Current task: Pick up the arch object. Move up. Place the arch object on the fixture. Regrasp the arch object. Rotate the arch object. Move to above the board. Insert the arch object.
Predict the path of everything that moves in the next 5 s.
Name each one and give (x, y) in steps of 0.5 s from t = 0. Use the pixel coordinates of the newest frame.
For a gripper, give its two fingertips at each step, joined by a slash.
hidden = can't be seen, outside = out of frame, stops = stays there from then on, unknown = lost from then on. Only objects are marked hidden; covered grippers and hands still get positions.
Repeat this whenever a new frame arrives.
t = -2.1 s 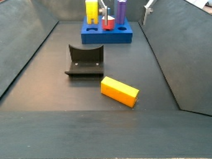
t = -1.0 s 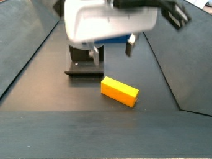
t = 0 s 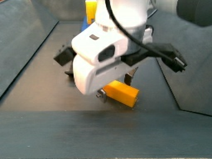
yellow-orange arch block: (120, 92) (120, 92) (125, 91) (126, 90) (127, 88) (129, 78) (130, 68) (133, 55) (132, 39) (119, 25) (106, 21)
gripper: (105, 99)/(126, 85) (109, 103)/(128, 88) (117, 97)/(125, 90) (118, 96)/(125, 89) (118, 95)/(126, 88) (120, 85)/(128, 78) (120, 75)/(129, 69) (121, 63)/(131, 57) (124, 48)/(134, 42) (108, 34)/(121, 31) (93, 29)/(107, 28)

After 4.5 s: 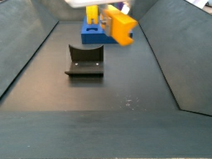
yellow-orange arch block: (119, 25) (106, 21) (94, 18) (81, 15) (83, 15) (85, 16) (85, 33) (85, 50) (85, 55) stops
gripper: (108, 34)/(121, 31) (93, 29)/(107, 28) (83, 27)/(97, 27) (76, 18)/(89, 18) (79, 15)/(91, 15) (79, 14)/(91, 14) (81, 32)/(93, 32) (81, 51)/(91, 51) (73, 49)/(96, 49) (69, 33)/(96, 33) (68, 12)/(95, 11)

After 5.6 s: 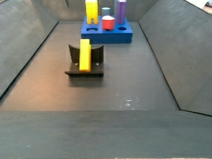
yellow-orange arch block: (85, 55) (85, 55) (85, 55) (85, 55) (85, 55) (85, 55) (85, 55) (85, 55) (87, 54) (97, 47) (113, 30)
gripper: (69, 5)/(96, 3) (69, 7)/(97, 4) (69, 7)/(97, 4) (69, 6)/(98, 4) (69, 4)/(99, 3) (70, 12)/(99, 11) (74, 33)/(100, 31) (75, 48)/(100, 46) (79, 53)/(94, 52) (89, 45)/(100, 44) (103, 27)/(116, 27)

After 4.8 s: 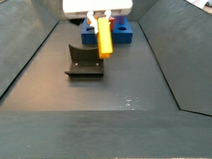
yellow-orange arch block: (105, 38) (126, 17) (151, 2) (154, 4) (151, 6) (150, 7) (149, 8) (150, 9) (150, 9) (150, 10) (150, 11)
gripper: (97, 35)/(109, 34) (114, 15)/(128, 14) outside outside outside outside outside/(156, 0) outside/(156, 1) outside/(155, 1) outside/(154, 2) outside/(152, 2)

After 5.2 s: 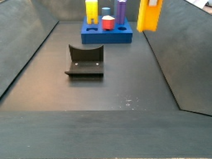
yellow-orange arch block: (150, 12) (146, 27) (143, 42) (140, 52) (139, 55) stops
gripper: (148, 2)/(152, 5) (144, 21)/(147, 25) (141, 36)/(144, 41) (138, 48)/(141, 53) (137, 45)/(142, 57) (137, 45)/(142, 57) (137, 45)/(142, 57) (137, 44)/(142, 55) (140, 29)/(146, 39) (138, 27)/(151, 37) (135, 27)/(154, 36)

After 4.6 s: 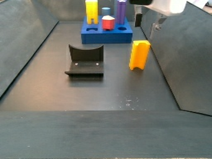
yellow-orange arch block: (139, 55) (139, 55) (139, 55) (139, 55) (139, 55) (139, 55) (141, 52) (147, 42) (154, 24) (159, 12) hidden
gripper: (137, 27)/(152, 37) (134, 27)/(155, 36) (132, 29)/(157, 34) (131, 30)/(157, 33) (131, 33)/(157, 33) (130, 45)/(154, 45) (135, 52)/(145, 52) (140, 38)/(151, 39) (147, 21)/(158, 22) (154, 1)/(166, 3) outside

